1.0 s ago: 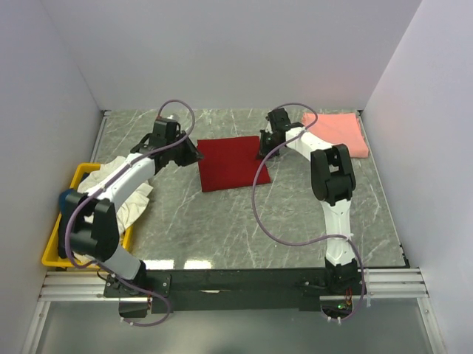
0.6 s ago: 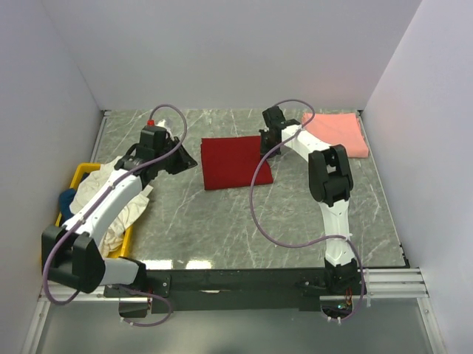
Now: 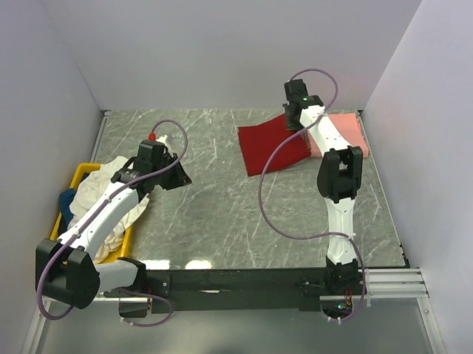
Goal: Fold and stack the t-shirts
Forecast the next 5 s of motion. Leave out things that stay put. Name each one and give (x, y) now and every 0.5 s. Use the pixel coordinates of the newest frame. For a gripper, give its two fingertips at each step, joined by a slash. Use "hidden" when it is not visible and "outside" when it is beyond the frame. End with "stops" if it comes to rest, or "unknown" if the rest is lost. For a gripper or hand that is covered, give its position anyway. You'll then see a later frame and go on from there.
folded red t-shirt: (273, 145) (295, 139) (306, 134) (312, 131) (323, 124) (327, 124) (331, 128) (335, 135) stops
robot's left gripper: (188, 182)/(191, 181) (188, 186)/(190, 186) (188, 188)/(189, 187) (188, 189)/(190, 188) (189, 189)/(190, 189) (189, 189)/(190, 189) (190, 190)/(191, 190) (190, 190)/(191, 190) (187, 186)/(188, 185) (180, 185)/(183, 184) (179, 191)/(182, 190)
robot's right gripper: (295, 130)/(295, 130) (315, 119)/(315, 119) (325, 113)/(325, 113) (329, 105)/(329, 105) (334, 96)/(334, 96) (337, 94)/(337, 94) (341, 102)/(356, 99) (331, 113)/(351, 112) (288, 123)/(310, 125) (271, 172)/(291, 174) (276, 187)/(296, 190)

